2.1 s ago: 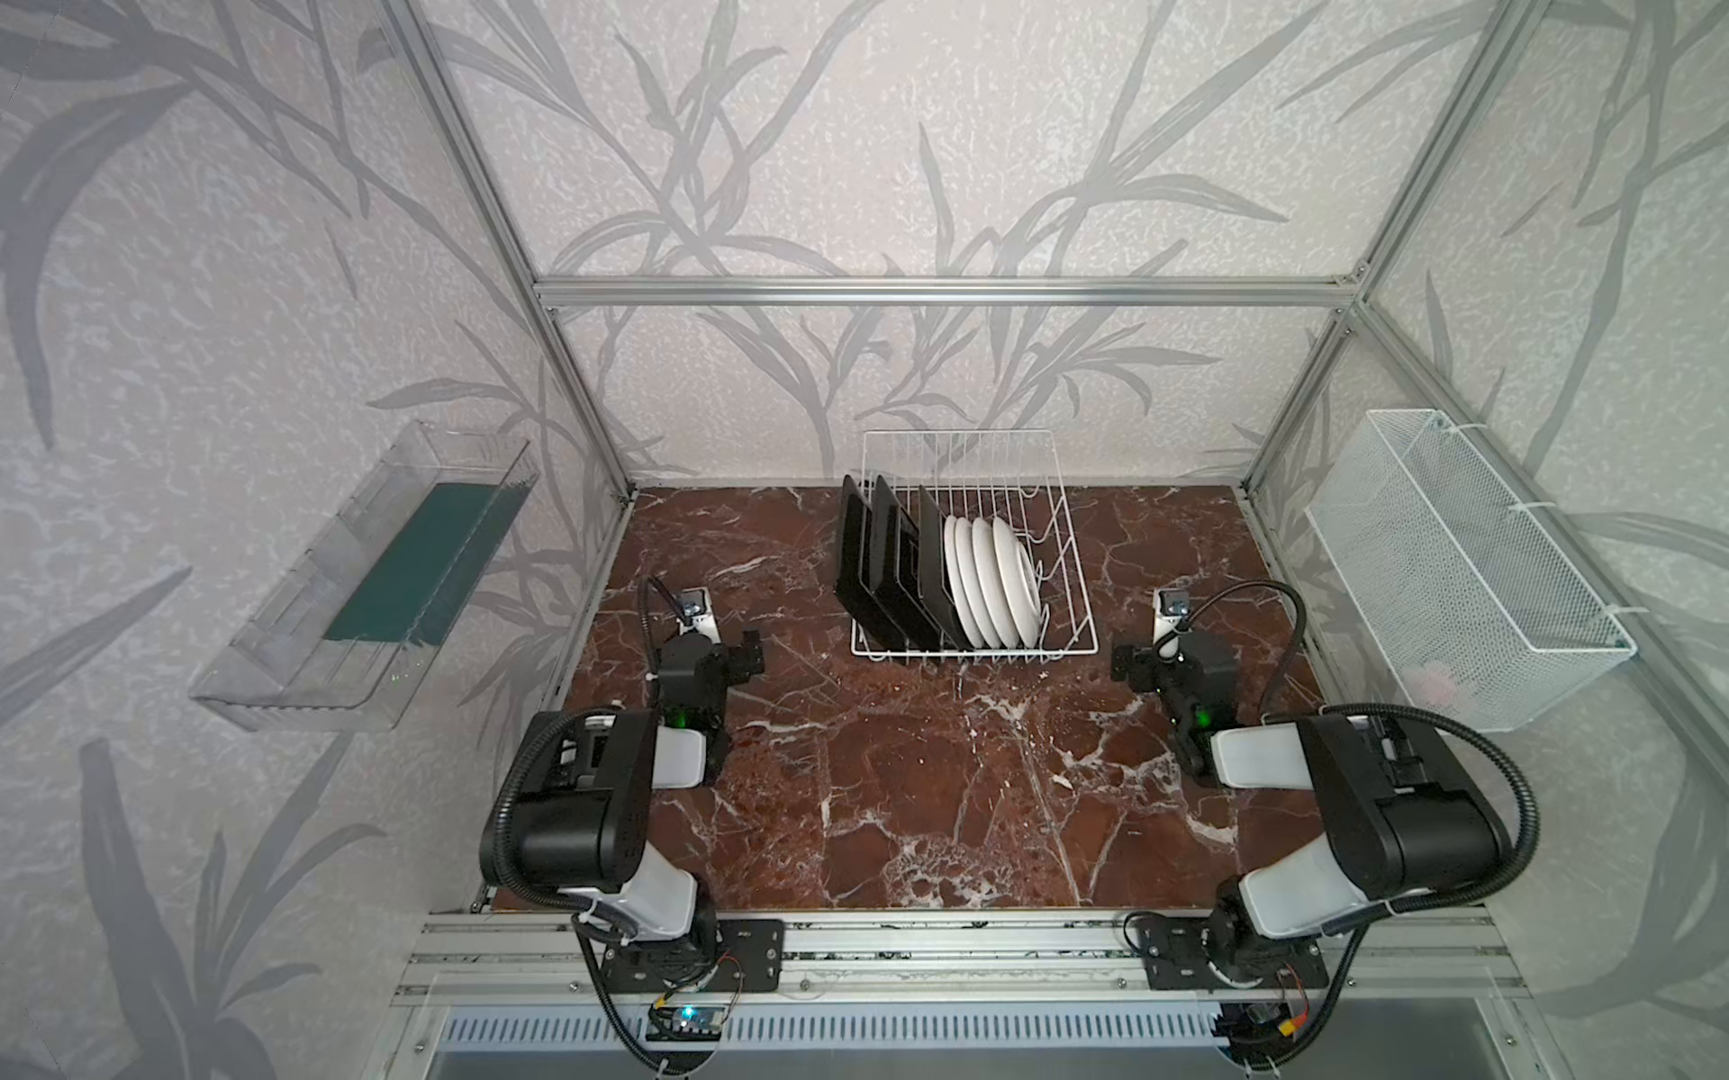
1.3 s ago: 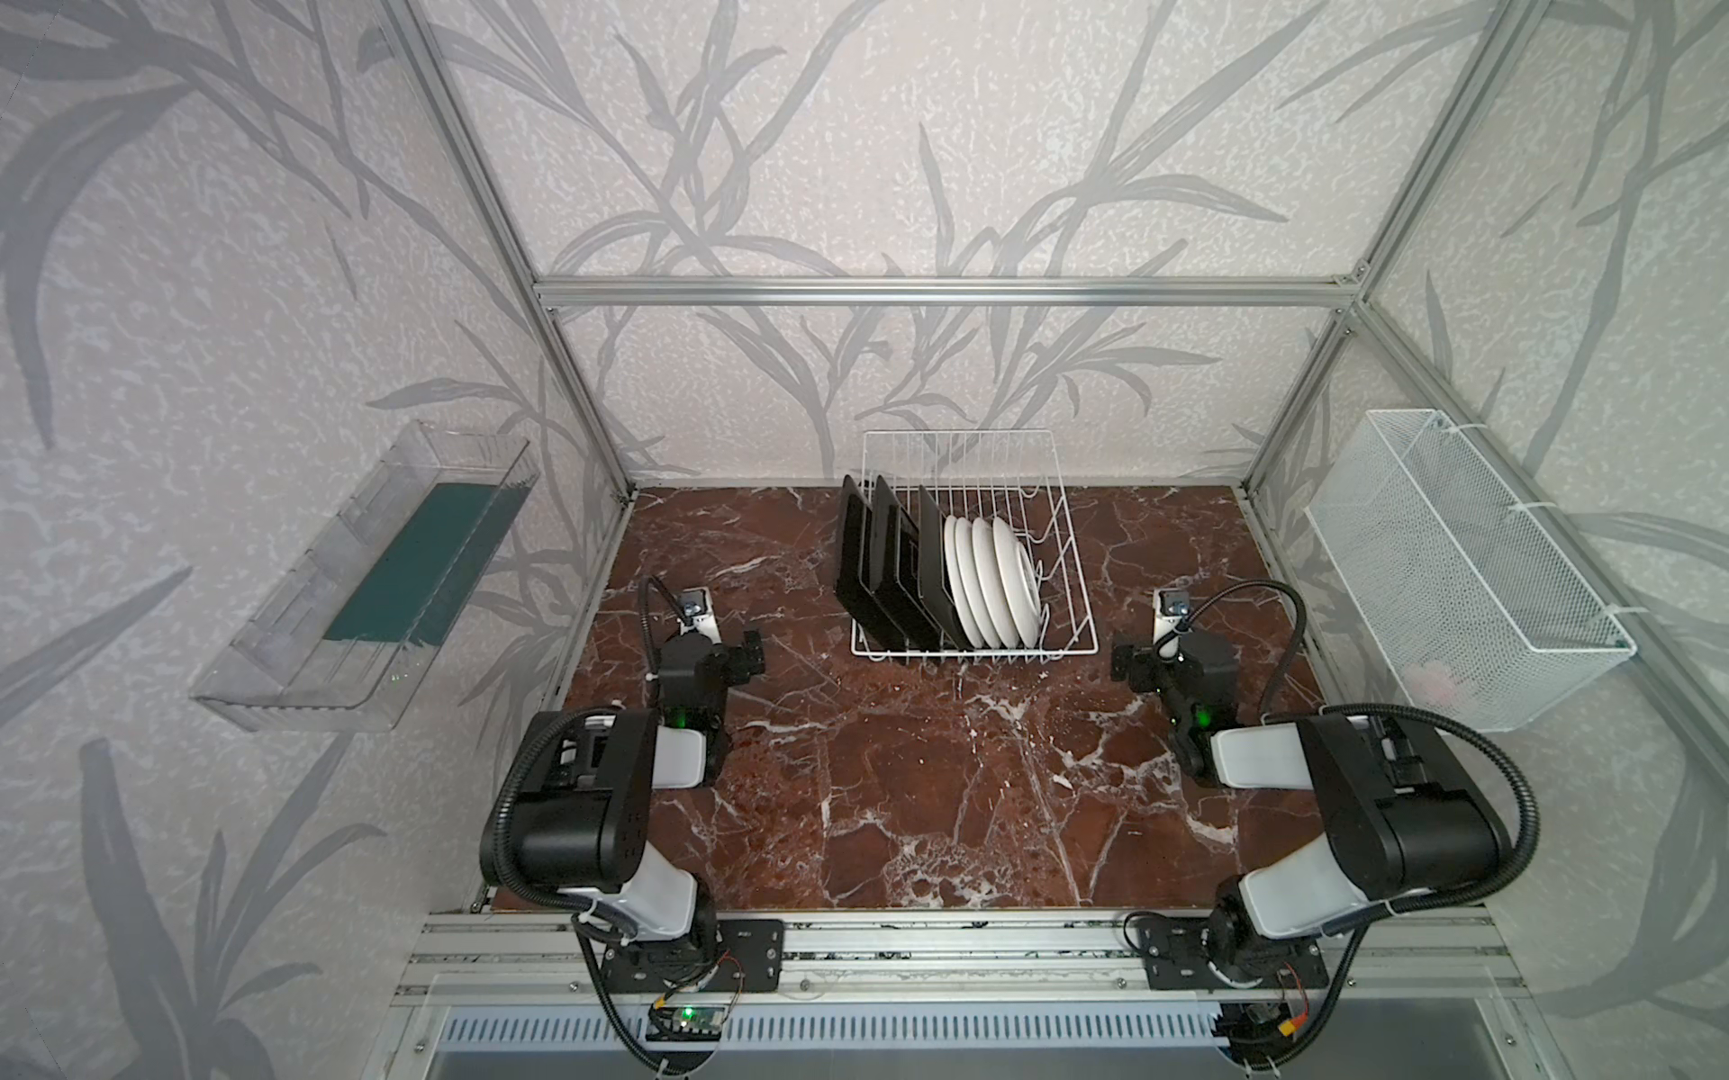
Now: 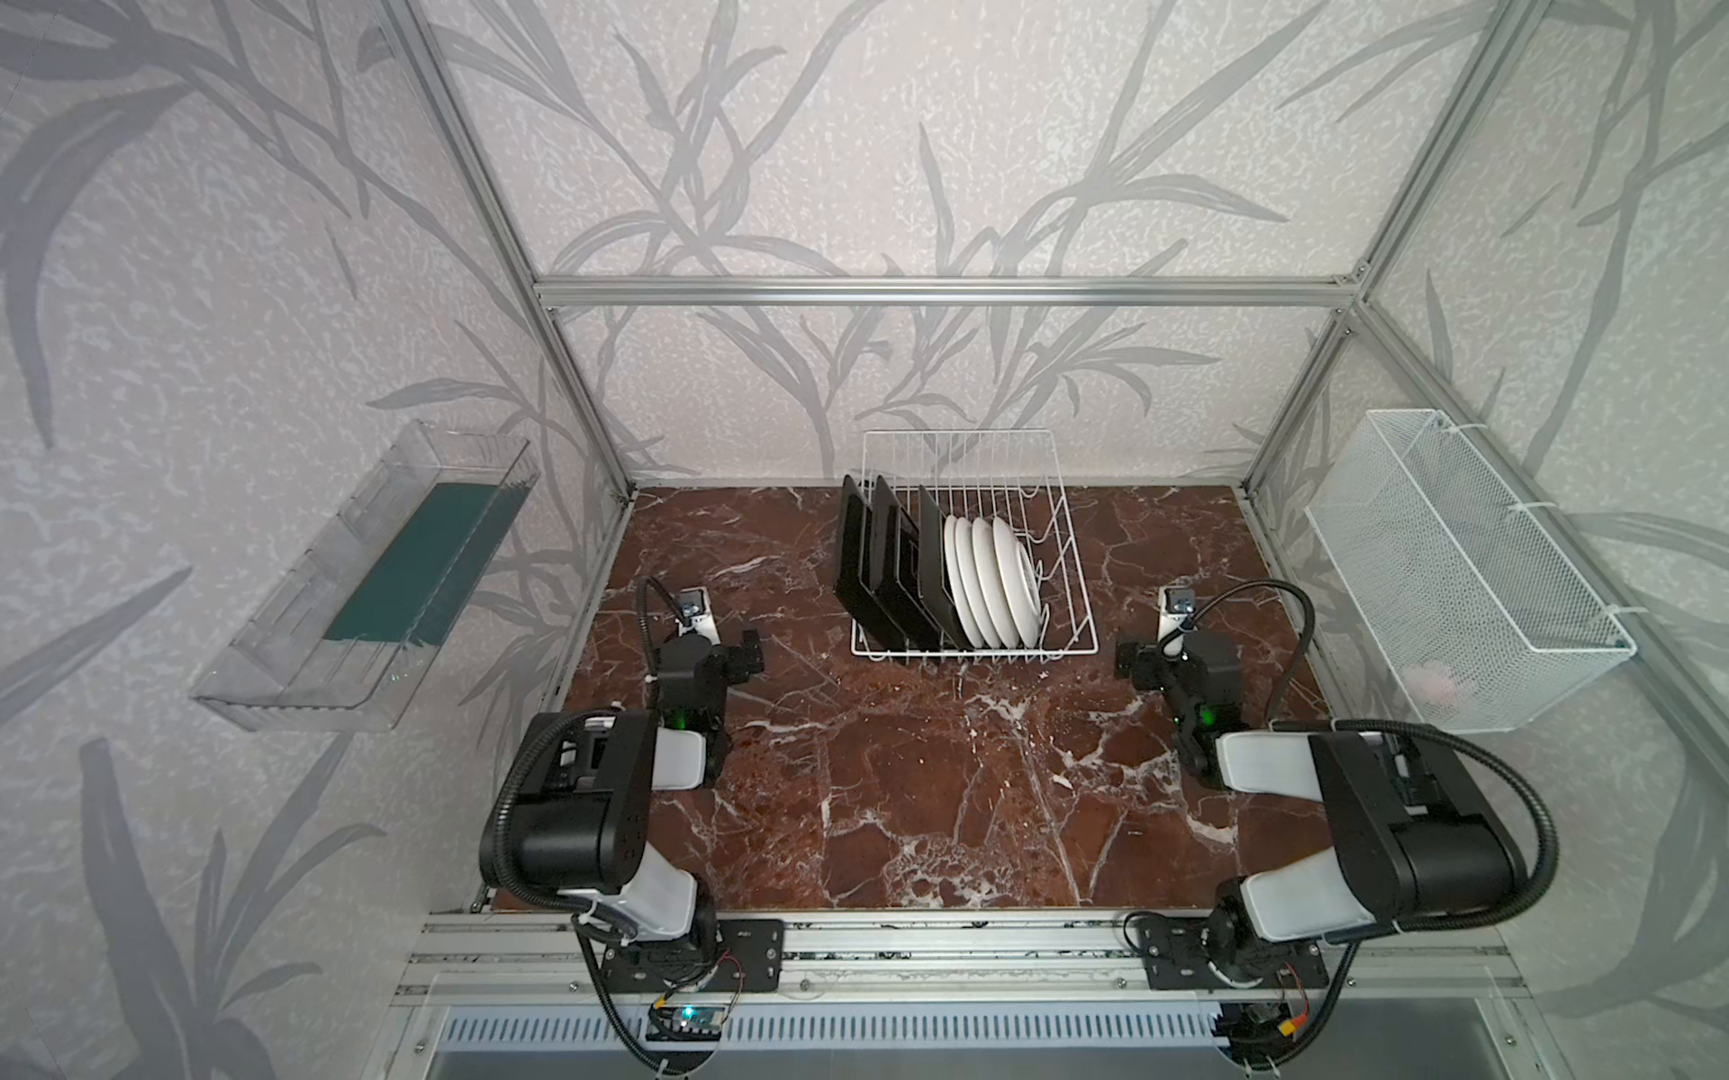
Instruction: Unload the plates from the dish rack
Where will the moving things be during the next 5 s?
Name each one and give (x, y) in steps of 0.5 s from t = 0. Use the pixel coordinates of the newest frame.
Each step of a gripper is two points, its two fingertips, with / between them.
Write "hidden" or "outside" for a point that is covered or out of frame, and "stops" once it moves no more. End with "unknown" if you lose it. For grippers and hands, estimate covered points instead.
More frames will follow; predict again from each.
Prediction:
robot's left gripper: (679, 607)/(743, 602) (647, 578)/(718, 567) (679, 531)/(750, 533) (745, 545)/(803, 548) (802, 558)/(849, 557) (817, 553)/(854, 548) (833, 545)/(865, 540) (845, 540)/(871, 535) (851, 542)/(876, 538) stops
robot's right gripper: (1123, 628)/(1191, 626) (1157, 592)/(1233, 596) (1139, 564)/(1214, 553) (1098, 576)/(1156, 552) (1081, 595)/(1133, 568) (1068, 607)/(1119, 579) stops

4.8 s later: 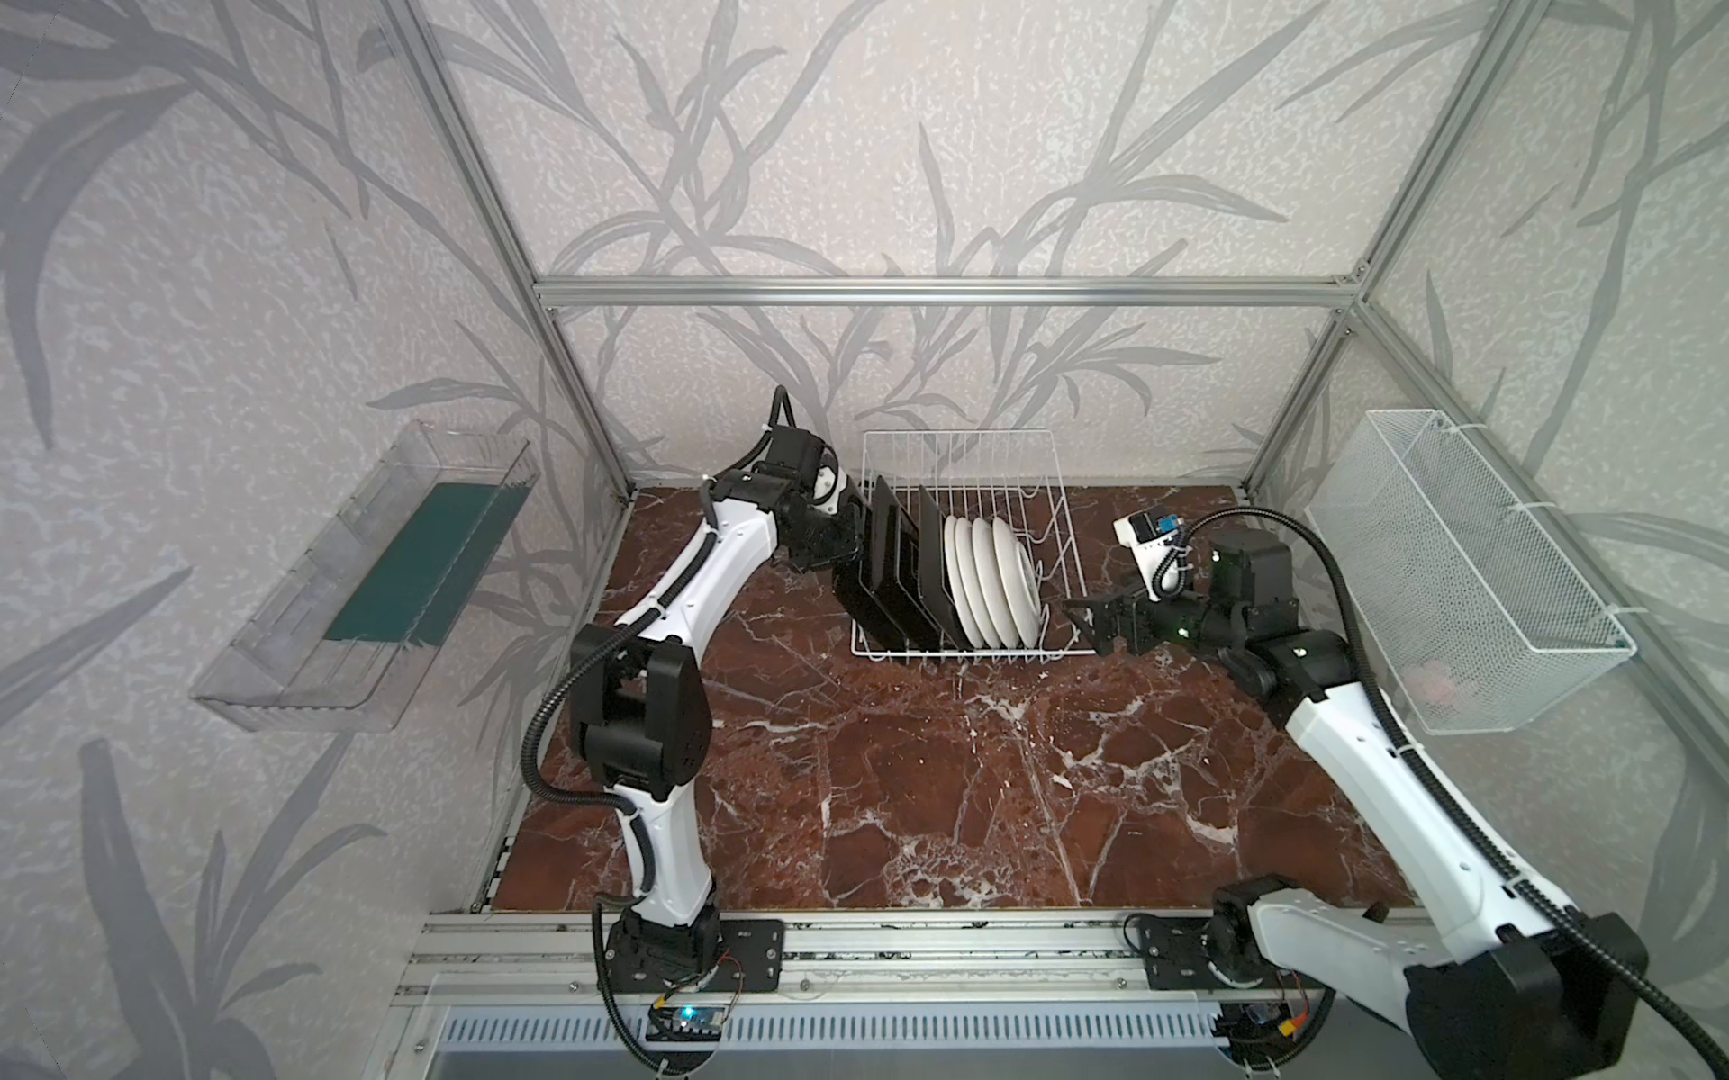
square floral plate: (864, 567) (864, 567) (866, 567) (867, 565) (867, 562) (864, 558) (855, 552) (842, 542) (821, 525) (802, 497) (817, 488)
robot's left gripper: (861, 541)/(876, 538) (866, 541)/(876, 538) (872, 539)/(878, 537) (871, 534)/(877, 532) (870, 530)/(875, 528) (869, 521)/(874, 519) (863, 516)/(869, 514) (846, 507)/(852, 505) (827, 491)/(834, 489) (804, 479)/(811, 478) (819, 482)/(826, 485)
robot's right gripper: (1062, 606)/(1116, 579) (1062, 606)/(1115, 579) (1062, 607)/(1115, 579) (1061, 607)/(1114, 579) (1061, 608)/(1114, 580) (1058, 612)/(1111, 584) (1058, 612)/(1110, 584) (1057, 617)/(1110, 589) (1059, 614)/(1113, 588) (1061, 590)/(1116, 567) (1059, 552)/(1110, 545)

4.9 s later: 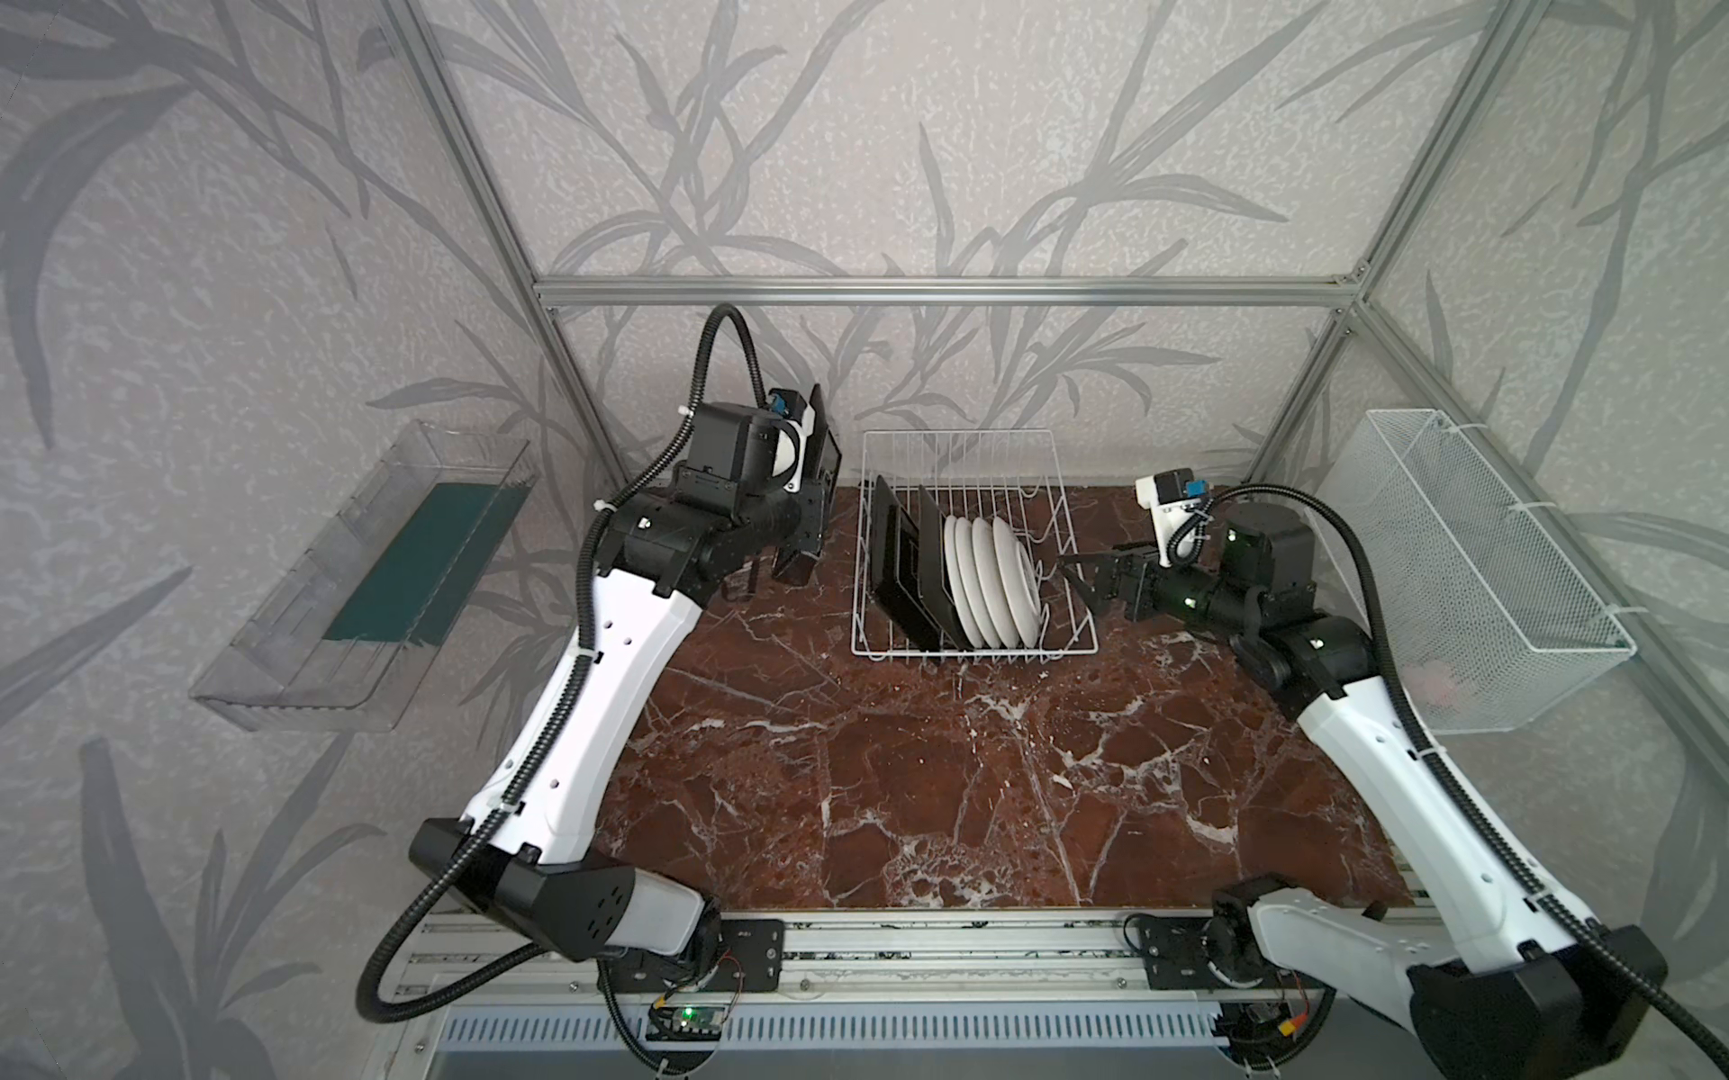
square floral plate: (811, 486) (845, 494) (874, 498) (901, 504) (921, 506) (928, 510) (933, 518) (938, 526) (940, 531) (946, 527) (955, 519)
robot's left gripper: (814, 487)/(822, 488) (852, 506)/(859, 511) (878, 500)/(883, 507) (890, 529)/(894, 536) (907, 532)/(910, 540) (909, 539)/(912, 546) (915, 548)/(917, 556) (925, 552)/(926, 559) (924, 555)/(925, 562) (924, 555)/(925, 562) (917, 509)/(935, 575)
robot's right gripper: (1059, 562)/(1111, 551) (1058, 532)/(1103, 536) (1053, 505)/(1092, 522) (1039, 488)/(1071, 516) (1016, 481)/(1045, 513) (1003, 484)/(1029, 518) (991, 496)/(1014, 527) (979, 512)/(997, 534) (986, 527)/(991, 535) (987, 527)/(992, 535) (997, 517)/(1000, 524)

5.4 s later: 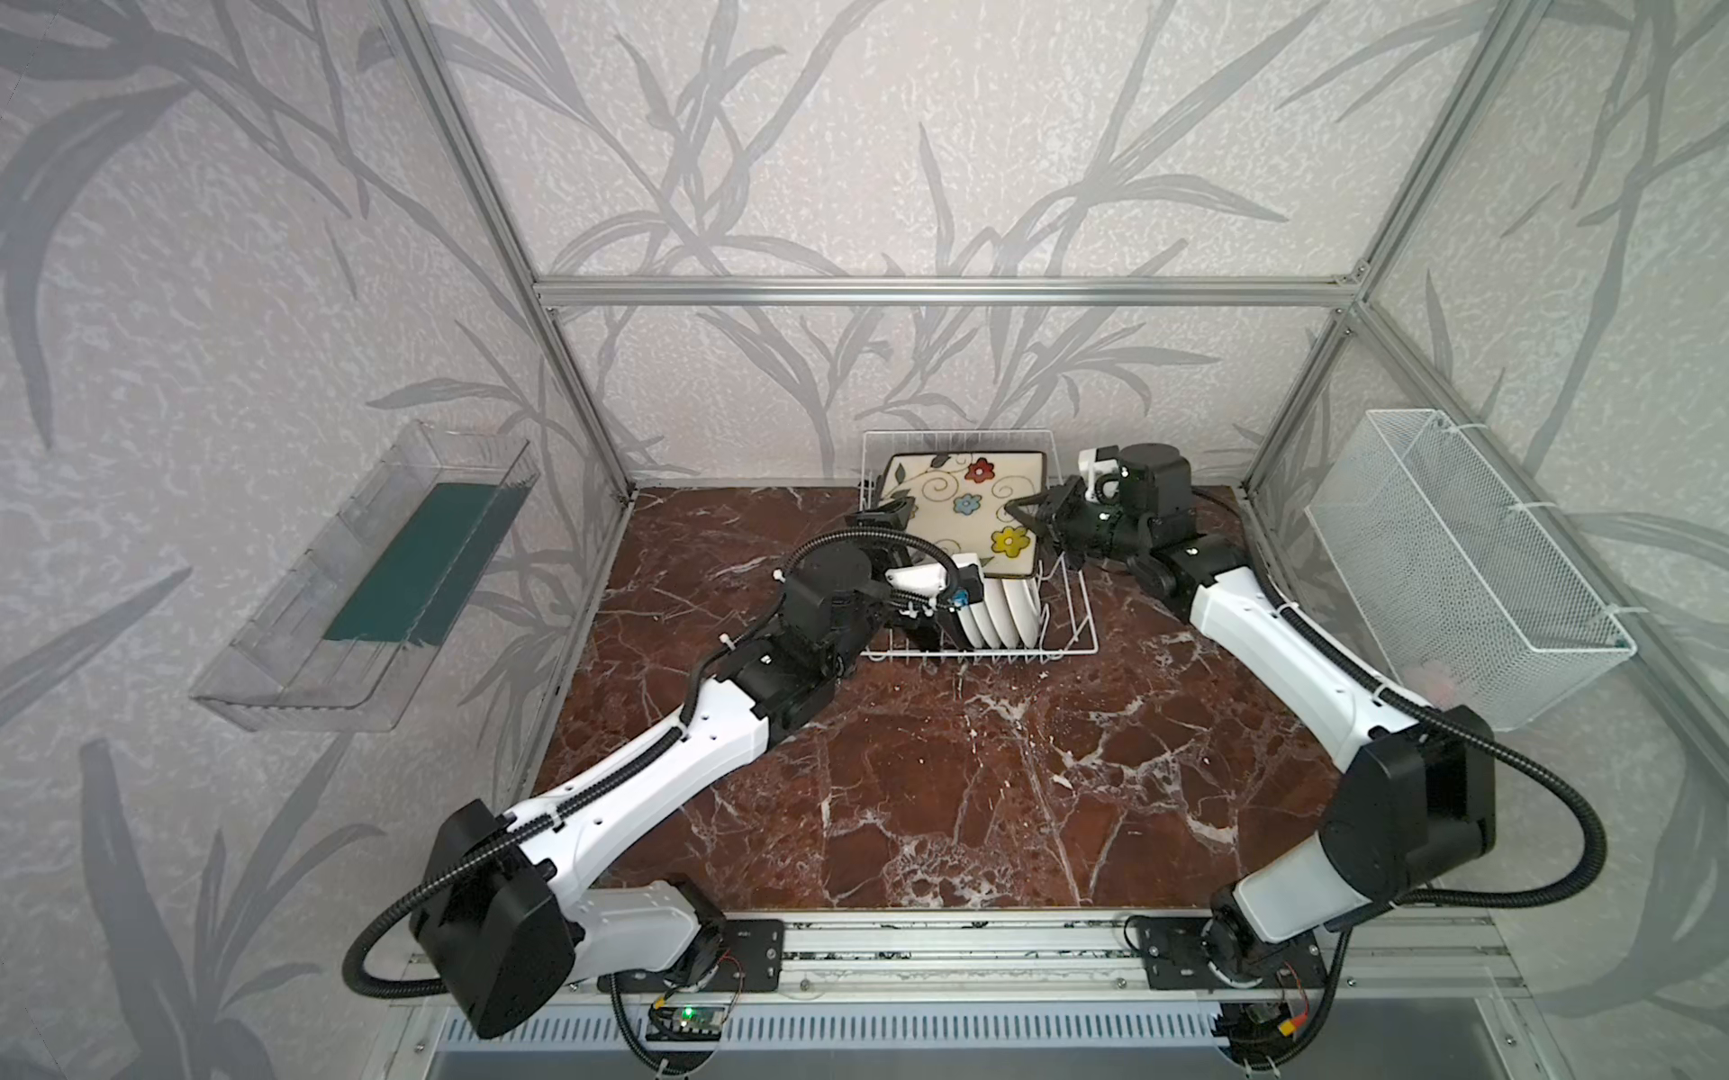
square floral plate: (962, 513) (995, 500) (1009, 490) (996, 491) (988, 491) stops
robot's left gripper: (911, 499)/(936, 565) (877, 510)/(917, 578) (813, 458)/(881, 504) (872, 497)/(919, 516) (907, 507)/(940, 517) (925, 506)/(942, 511) stops
robot's right gripper: (1009, 502)/(1012, 509) (1055, 494)/(1058, 500) (1065, 478)/(1068, 484) (1052, 477)/(1055, 481) (1041, 477)/(1043, 481) (1032, 473)/(1033, 476) stops

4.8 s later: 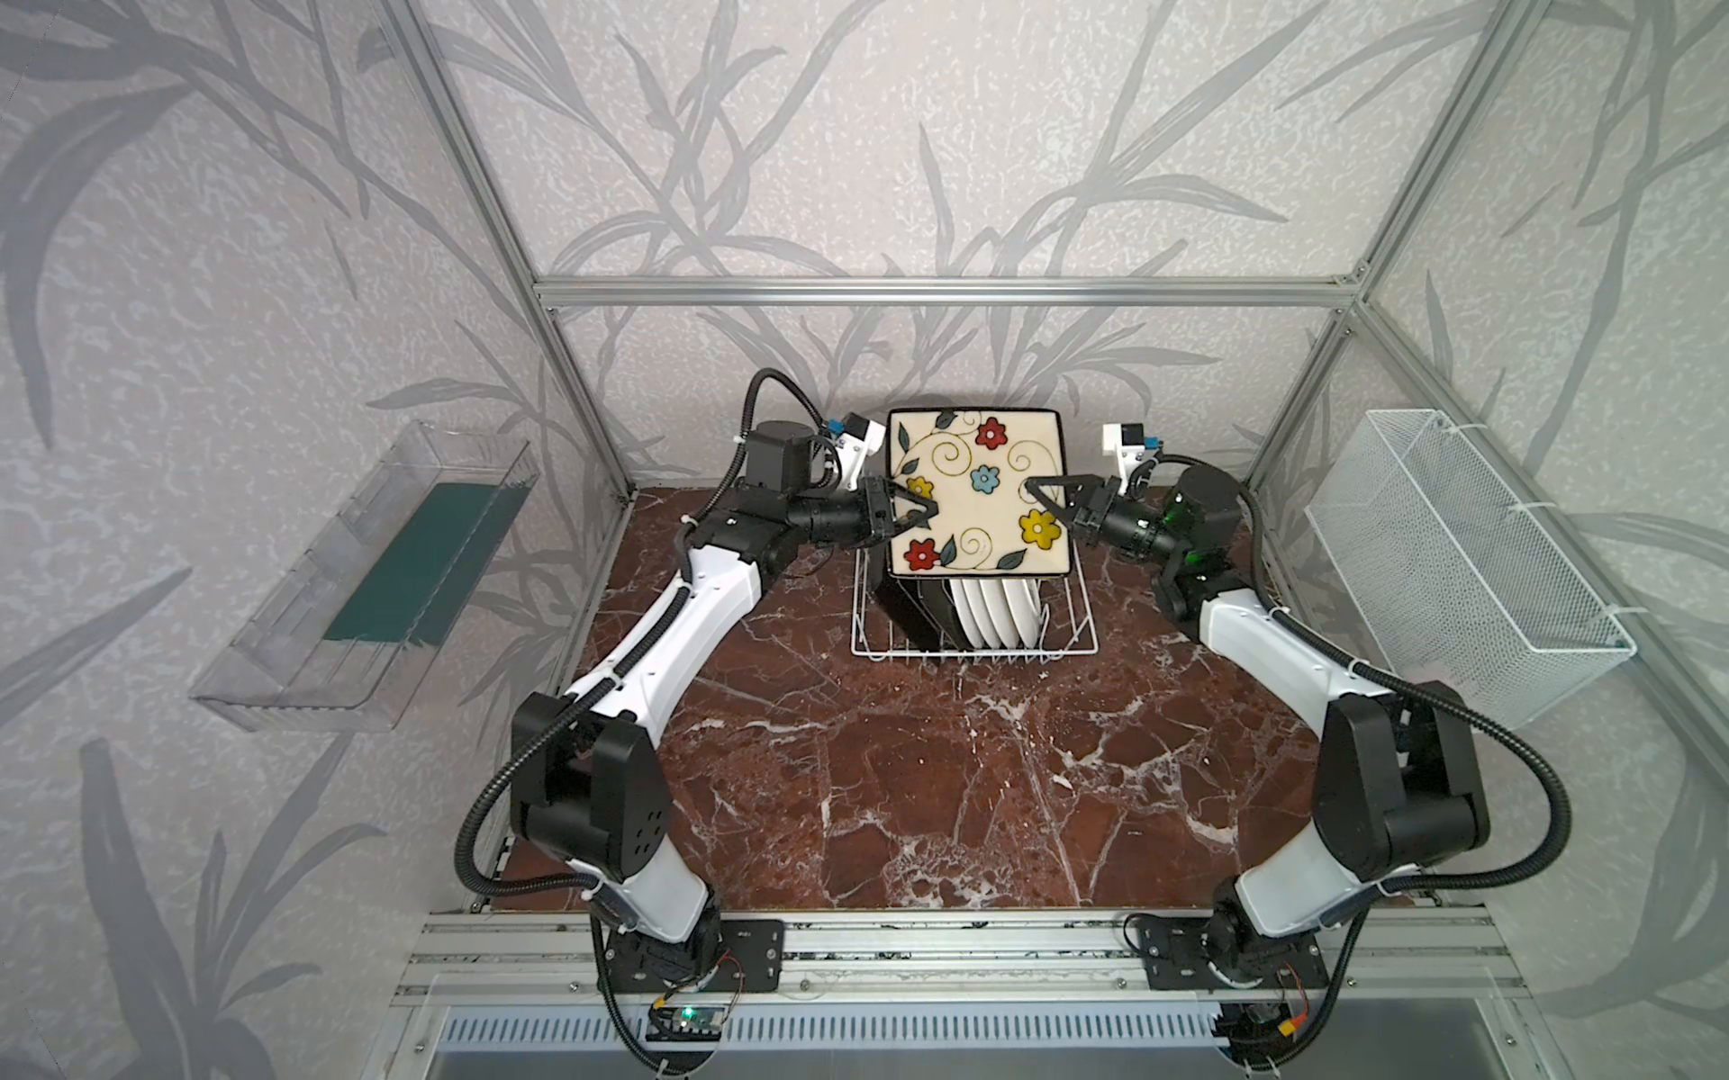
square floral plate: (978, 491) (981, 486) (977, 489) (972, 492) (954, 484) (906, 452) (805, 451) (758, 491) (748, 530) (754, 562) (773, 570)
robot's left gripper: (929, 510)/(938, 508) (932, 504)/(935, 503) (933, 505)/(935, 505) (928, 508)/(931, 507) (922, 501)/(924, 500) (871, 465)/(874, 464) (767, 454)/(771, 453) (719, 490)/(724, 489) (714, 529)/(719, 529) (725, 544)/(729, 543) (739, 546)/(744, 546)
robot's right gripper: (1026, 482)/(1027, 485) (1028, 477)/(1028, 480) (1023, 485)/(1024, 491) (1021, 485)/(1026, 500) (1038, 480)/(1058, 500) (1051, 501)/(1083, 503) (1028, 540)/(1066, 513) (1008, 574)/(1047, 537) (1005, 579)/(1046, 541) (1003, 591)/(1043, 551) (1006, 594)/(1050, 552)

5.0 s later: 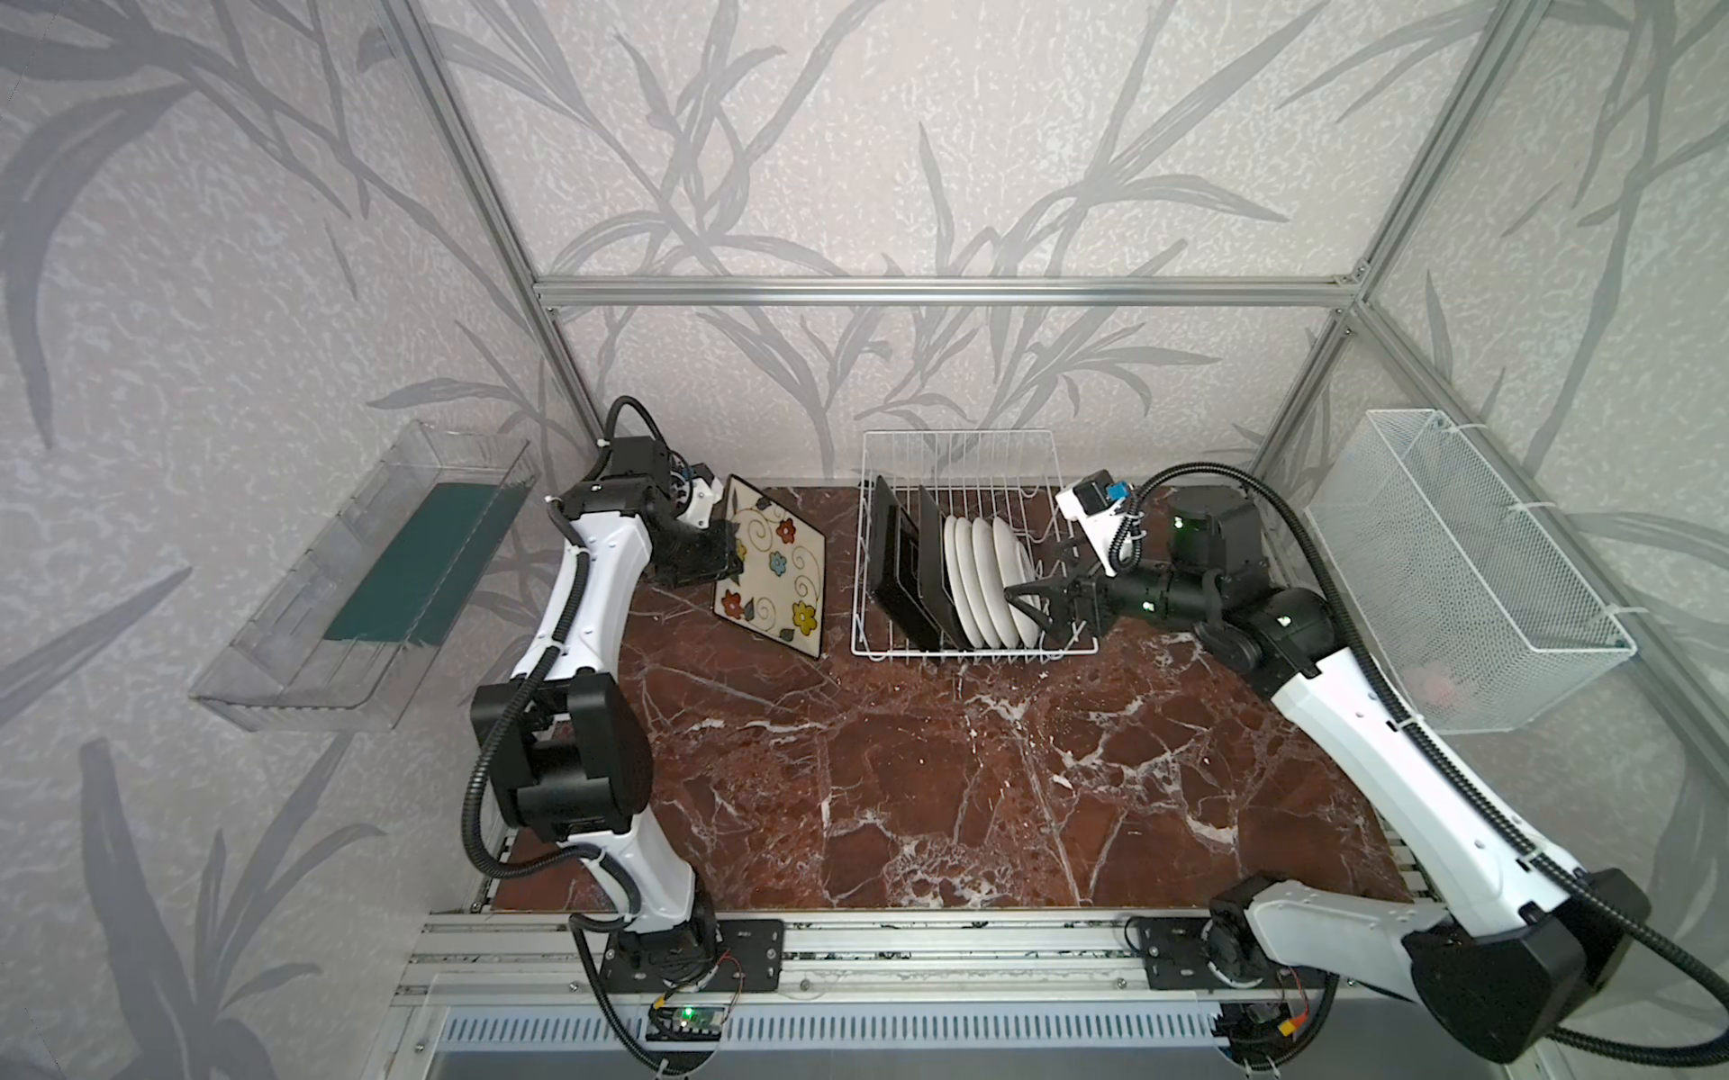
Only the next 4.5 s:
robot's left gripper: (739, 546)/(744, 546) (747, 564)/(751, 563) (737, 557)/(741, 556) (732, 557)/(735, 556) (730, 564)/(734, 562) (724, 567)/(731, 564) (714, 573)/(726, 568) (697, 590)/(711, 585) (682, 566)/(716, 552) (721, 511)/(773, 499)

